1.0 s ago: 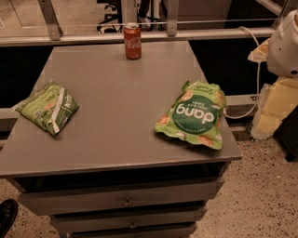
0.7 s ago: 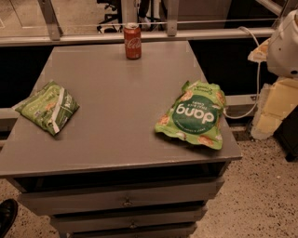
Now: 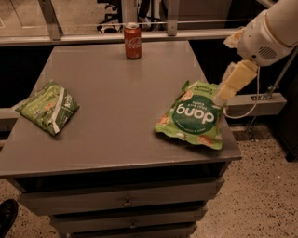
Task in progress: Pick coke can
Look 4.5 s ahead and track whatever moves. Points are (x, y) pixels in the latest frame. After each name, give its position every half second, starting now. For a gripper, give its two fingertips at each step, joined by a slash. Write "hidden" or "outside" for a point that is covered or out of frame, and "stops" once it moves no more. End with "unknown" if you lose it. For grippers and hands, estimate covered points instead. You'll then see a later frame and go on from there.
red coke can: (133, 41) (133, 41) (133, 41) (133, 41) (133, 41) (133, 41) (133, 41) (133, 41) (136, 40) (139, 33)
robot gripper with yellow fingers: (217, 103)/(217, 96) (185, 84)/(184, 79) (174, 78)/(173, 73) (157, 72)/(156, 68) (136, 63)/(135, 59) (120, 57)/(119, 53) (114, 55)/(114, 52) (119, 48)/(124, 42) (128, 42)/(133, 37) (131, 37)/(135, 31)

